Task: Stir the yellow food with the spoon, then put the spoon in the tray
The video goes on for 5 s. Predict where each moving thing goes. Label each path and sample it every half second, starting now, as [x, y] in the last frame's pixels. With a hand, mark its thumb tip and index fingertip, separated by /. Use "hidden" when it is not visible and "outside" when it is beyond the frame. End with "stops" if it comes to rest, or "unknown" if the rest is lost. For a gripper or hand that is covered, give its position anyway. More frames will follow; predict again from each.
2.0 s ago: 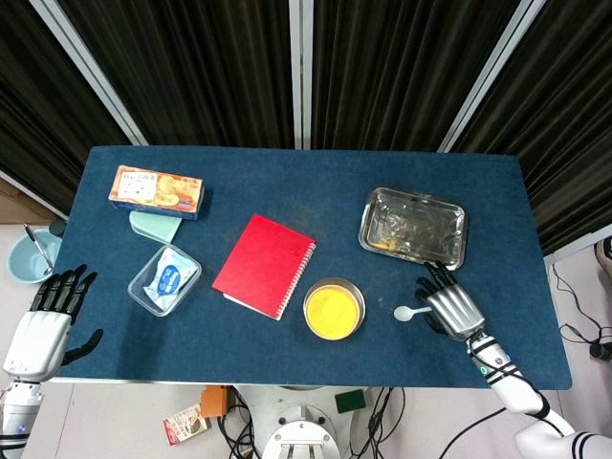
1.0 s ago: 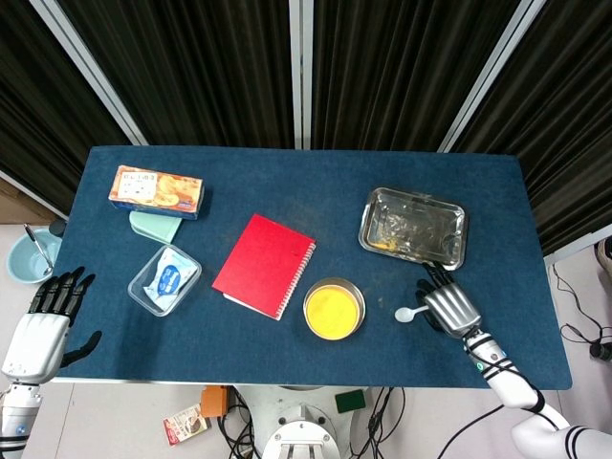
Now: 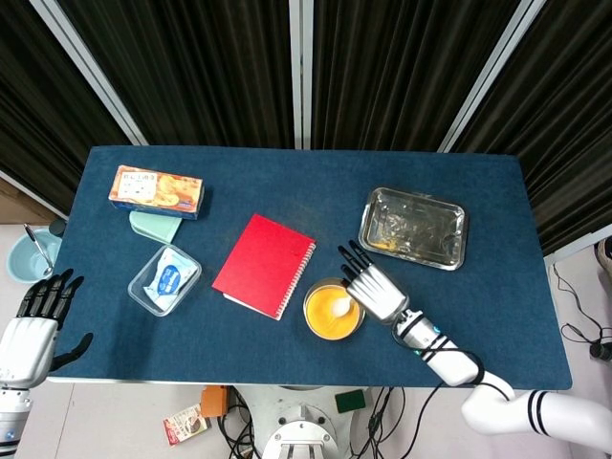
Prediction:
white plastic spoon: [354, 297] [333, 304] [334, 304] [334, 304] [334, 304] [334, 303] [341, 293] [346, 286] [336, 290] [339, 291] [349, 287]
right robot hand: [356, 298]/[343, 282] [333, 306]/[320, 292] [335, 306]/[322, 291] [334, 306]/[321, 294] [334, 306]/[321, 293] [334, 305]/[321, 293] [341, 292]/[328, 284] [349, 286]/[336, 281] [340, 293]/[328, 286] [341, 293]/[329, 287] [349, 288]/[337, 283]

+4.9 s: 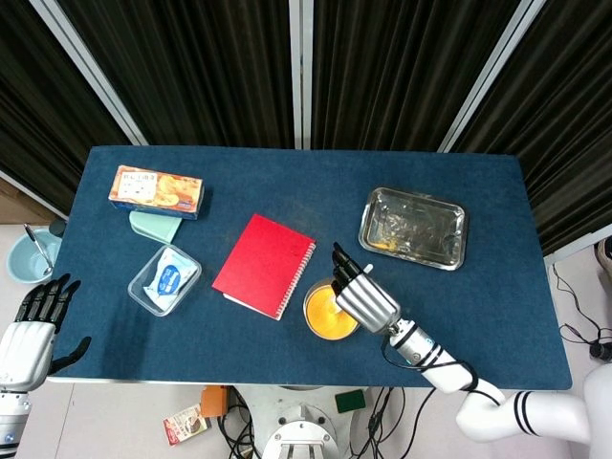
white plastic spoon: [350, 288] [348, 286] [340, 282] [331, 291] [343, 289] [345, 283] [329, 288] [328, 285] [330, 287] [328, 291] [345, 292]
right robot hand: [348, 289]/[336, 283] [353, 286]/[341, 283] [345, 281]/[335, 279] [335, 294]/[324, 291] [343, 291]/[330, 285] [345, 286]/[331, 282] [335, 287]/[323, 286] [333, 284]/[323, 283] [335, 286]/[326, 282] [333, 290]/[326, 284] [353, 292]/[348, 284]

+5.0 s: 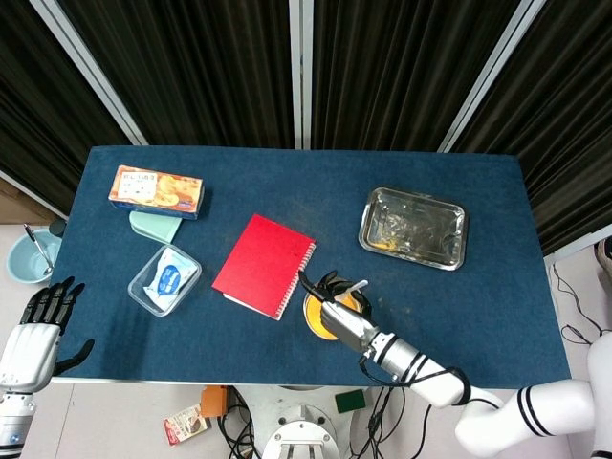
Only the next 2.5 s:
white plastic spoon: [345, 292] [385, 253] [425, 221] [415, 230] [408, 236] [408, 236]
left robot hand: [93, 339]/[84, 283] [94, 338]/[86, 282] [97, 337]/[90, 281] [97, 333]/[89, 278] [97, 328]/[89, 272] [97, 324]/[88, 268]
right robot hand: [353, 292]/[348, 284] [391, 251]/[381, 243] [433, 227]/[422, 209] [434, 238]/[426, 199] [464, 264]/[465, 211] [508, 294]/[520, 238]

